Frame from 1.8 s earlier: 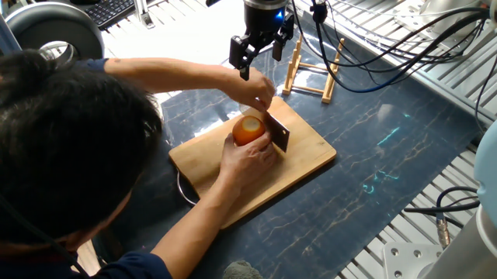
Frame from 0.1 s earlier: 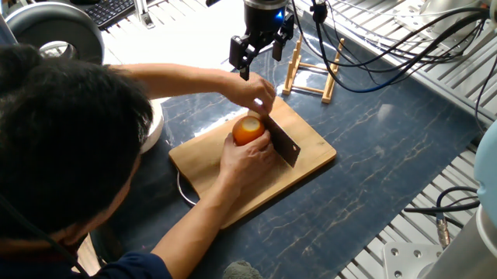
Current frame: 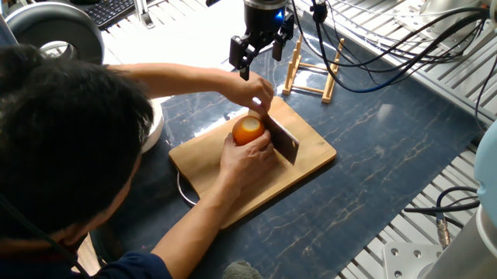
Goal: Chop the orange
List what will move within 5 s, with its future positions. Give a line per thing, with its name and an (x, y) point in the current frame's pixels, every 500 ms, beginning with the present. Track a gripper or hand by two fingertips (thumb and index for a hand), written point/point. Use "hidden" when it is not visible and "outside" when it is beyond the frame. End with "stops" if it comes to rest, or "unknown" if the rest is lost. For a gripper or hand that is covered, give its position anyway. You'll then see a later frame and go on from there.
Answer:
steel cleaver: (274, 131) (270, 120) (270, 126) (268, 125) (265, 124) (268, 127) (268, 122) (285, 77) (305, 65) (309, 75) (309, 75)
hand on the left: (263, 112)/(268, 109) (261, 101)/(265, 97) (258, 105)/(262, 101) (257, 102)/(260, 98) (251, 103)/(255, 99) (254, 105)/(258, 102) (246, 99)/(251, 95) (247, 69)/(254, 61) (263, 60)/(275, 49) (267, 65)/(278, 55) (258, 75)/(265, 66)
gripper: (246, 78)/(276, 61) (246, 78)/(276, 61) (247, 77)/(274, 62) (262, 72)/(262, 72) (262, 71)/(262, 71) stops

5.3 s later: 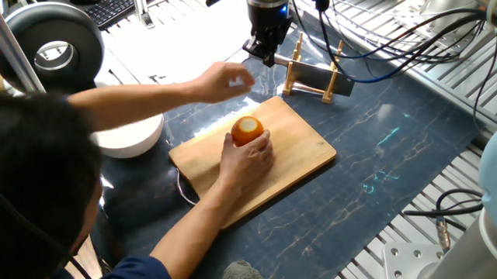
hand on the left: (250, 89)/(254, 81) (275, 89)/(277, 81) (285, 85)/(288, 76) (257, 95)/(260, 85) (196, 163)/(202, 139) (187, 173)/(189, 147) (184, 177)/(186, 156) (184, 176)/(187, 155) (180, 179)/(183, 160) (152, 193)/(154, 185) (132, 192)/(137, 192)
hand on the right: (228, 133)/(268, 131) (227, 132)/(268, 130) (227, 133)/(268, 130) (225, 131)/(269, 131) (283, 175)/(298, 183) (279, 169)/(294, 178) (279, 167)/(296, 176) (268, 194)/(289, 198) (243, 257)/(266, 255) outside outside
gripper: (268, 66)/(270, 65) (271, 62)/(272, 61) (258, 69)/(258, 69) (249, 74)/(249, 74) (254, 73)/(255, 73) (257, 70)/(257, 70) (256, 66)/(257, 66) (260, 62)/(260, 62) (271, 58)/(274, 54) (288, 59)/(289, 59) (285, 64)/(290, 59)

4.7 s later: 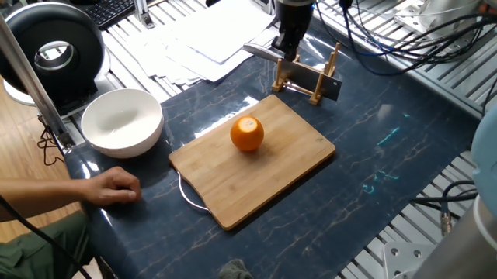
gripper: (289, 61)/(289, 60) (287, 66)/(295, 57) (297, 64)/(304, 54) (300, 65)/(305, 56) (299, 68)/(305, 59) (297, 73)/(303, 64) stops

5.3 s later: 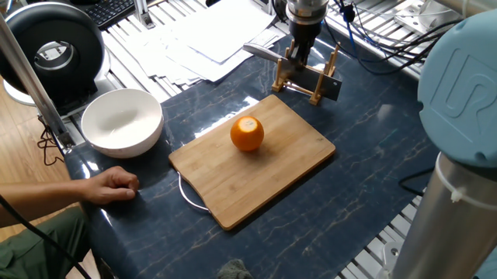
steel cleaver: (300, 74) (301, 73) (302, 73) (308, 63) (313, 53) (313, 49) (314, 45) (307, 46) (301, 60) (291, 75) (287, 76)
gripper: (298, 72)/(302, 65) (299, 69)/(301, 66) (301, 67)/(301, 67) (307, 57)/(307, 56) (314, 47)/(315, 47) (319, 48)/(320, 48) (315, 40)/(315, 40) (306, 42)/(307, 41) (298, 56)/(298, 55) (287, 70)/(287, 69) (285, 68)/(285, 68)

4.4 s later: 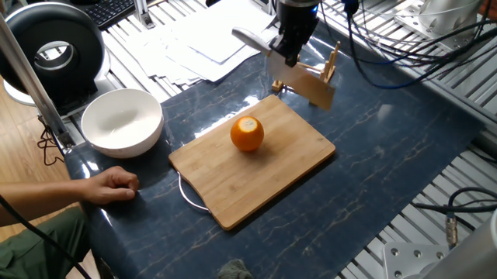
steel cleaver: (292, 74) (288, 76) (283, 77) (279, 78) (264, 90) (256, 98) (252, 103) (249, 105) (246, 104) stops
hand on the left: (134, 194)/(137, 190) (134, 194)/(137, 190) (134, 194)/(137, 190) (134, 194)/(137, 190) (134, 194)/(137, 190) (134, 193)/(137, 190) (134, 193)/(137, 190) (134, 193)/(137, 190) (136, 188)/(138, 184) (139, 177)/(141, 168) (143, 166)/(144, 152)
gripper: (290, 66)/(291, 65) (286, 70)/(286, 70) (283, 68)/(283, 67) (278, 70)/(279, 70) (263, 80)/(264, 80) (254, 90)/(254, 89) (251, 94)/(251, 93) (248, 97)/(249, 96) (244, 96)/(244, 95) stops

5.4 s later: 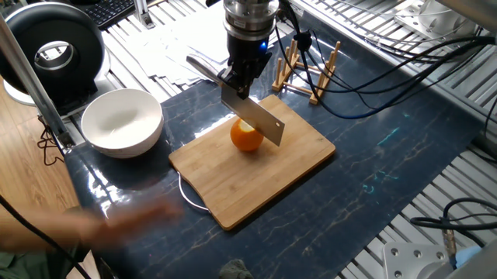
orange: (247, 134) (247, 134) (247, 134) (247, 134) (246, 135) (246, 135) (246, 134) (247, 133) (251, 125) stops
steel cleaver: (244, 105) (245, 105) (247, 107) (248, 108) (247, 110) (247, 109) (246, 108) (248, 106) (255, 98) (258, 95) (260, 93)
hand on the left: (172, 215)/(179, 205) (166, 210)/(175, 200) (142, 202)/(152, 205) (137, 202)/(146, 210) (137, 203)/(146, 211) (138, 204)/(146, 212) (138, 205)/(147, 212) (138, 206)/(147, 213) (138, 206)/(147, 213) (140, 208)/(147, 214) (141, 210)/(147, 216)
gripper: (242, 97)/(242, 97) (242, 98)/(243, 97) (244, 98)/(245, 98) (246, 100)/(246, 100) (246, 102)/(246, 102) (247, 102)/(248, 102) (248, 101)/(249, 101) (253, 94)/(254, 93) (252, 91)/(253, 90) stops

